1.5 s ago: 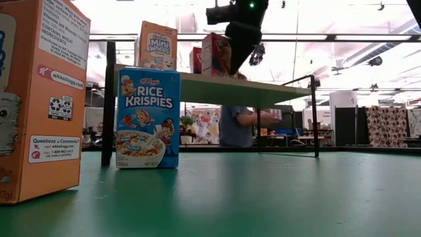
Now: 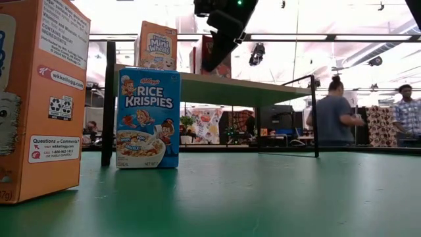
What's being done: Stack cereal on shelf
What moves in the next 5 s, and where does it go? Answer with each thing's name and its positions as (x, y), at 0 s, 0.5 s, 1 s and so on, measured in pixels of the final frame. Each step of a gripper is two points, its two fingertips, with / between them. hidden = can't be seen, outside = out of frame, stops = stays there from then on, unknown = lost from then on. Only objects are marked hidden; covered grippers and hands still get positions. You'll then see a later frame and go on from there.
robot's right gripper: (212, 69)/(212, 69) (219, 75)/(219, 75) (225, 76)/(225, 76) (225, 76)/(225, 76) (225, 76)/(225, 76) (225, 66)/(225, 66) outside outside outside outside outside

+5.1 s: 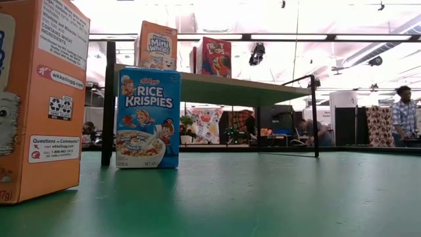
blue Rice Krispies box: hidden hidden hidden (377, 49) (278, 20) (264, 39) (253, 55) (253, 55) (253, 56) (255, 60) (257, 63)
robot's right gripper: outside outside outside outside/(384, 1) outside/(291, 4) (268, 30)/(266, 31) (258, 40)/(256, 40) (258, 37)/(256, 38) (259, 40)/(258, 41) (261, 46)/(260, 48) (256, 23)/(256, 28)

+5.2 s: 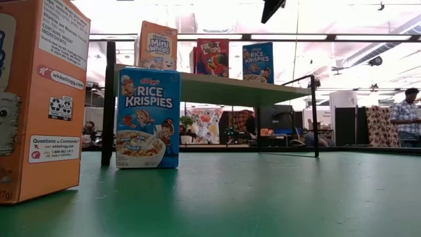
blue Rice Krispies box: (258, 65) (258, 65) (249, 65) (249, 65) (247, 67) stops
robot's right gripper: (264, 21)/(263, 24) (282, 44)/(282, 44) (268, 56)/(268, 56) (263, 57)/(263, 57) (263, 63)/(263, 63) (236, 45)/(236, 45) (228, 37)/(228, 37) (228, 45)/(228, 45) (218, 47)/(218, 47) (214, 49)/(214, 49) (213, 46)/(213, 46)

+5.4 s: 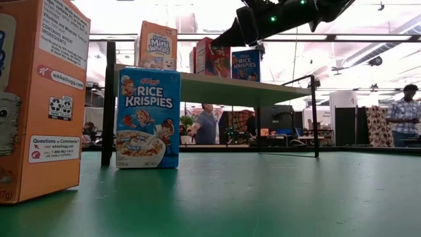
robot's right gripper: (212, 44)/(212, 44) (211, 40)/(211, 40) (240, 39)/(240, 39) (260, 56)/(260, 56) (263, 60)/(263, 60) (254, 62)/(254, 62) (256, 69)/(256, 69) (254, 74)/(254, 74) (262, 72)/(262, 72) (259, 70)/(259, 70) (260, 65)/(260, 65)

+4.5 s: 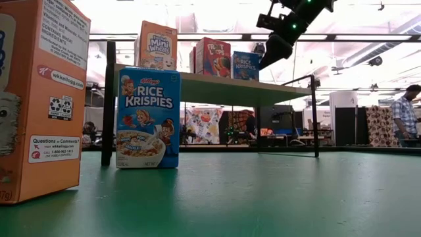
robot's right gripper: (259, 70)/(259, 70) (260, 65)/(260, 65) (247, 75)/(247, 75) (245, 72)/(245, 72) (246, 72)/(246, 72) (246, 78)/(246, 78) (248, 76)/(248, 76) (250, 52)/(250, 52) (257, 22)/(257, 22) (260, 19)/(260, 19) (260, 21)/(260, 21)

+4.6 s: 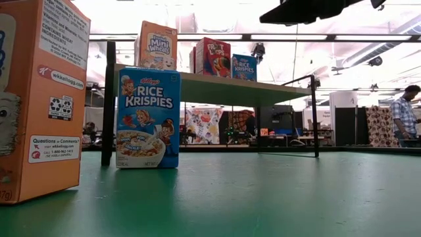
blue Rice Krispies box: hidden hidden hidden hidden hidden (99, 4) (182, 1) (229, 0) (233, 15) (241, 30) (231, 35)
robot's left gripper: outside (11, 44)/outside (28, 73)/(2, 63) (26, 88)/(2, 81) (7, 71)/outside outside outside outside outside (227, 9)/(233, 7) (229, 14)/(238, 12)
robot's right gripper: (260, 19)/(260, 19) (260, 22)/(260, 22) (261, 23)/(261, 23) (261, 23)/(261, 23) (261, 23)/(261, 23) (273, 25)/(273, 25) (287, 18)/(287, 18) (288, 17)/(288, 17) (290, 20)/(290, 20) (292, 22)/(292, 22) (293, 22)/(293, 22)

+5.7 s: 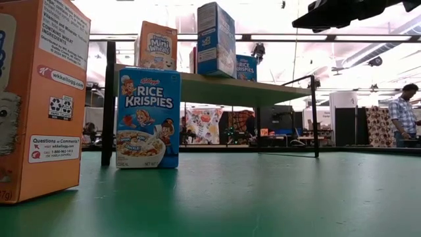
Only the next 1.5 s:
blue Rice Krispies box: (216, 41) (220, 42) (225, 44) (227, 45)
robot's left gripper: outside outside (197, 25)/(195, 26) (212, 49)/(212, 49)

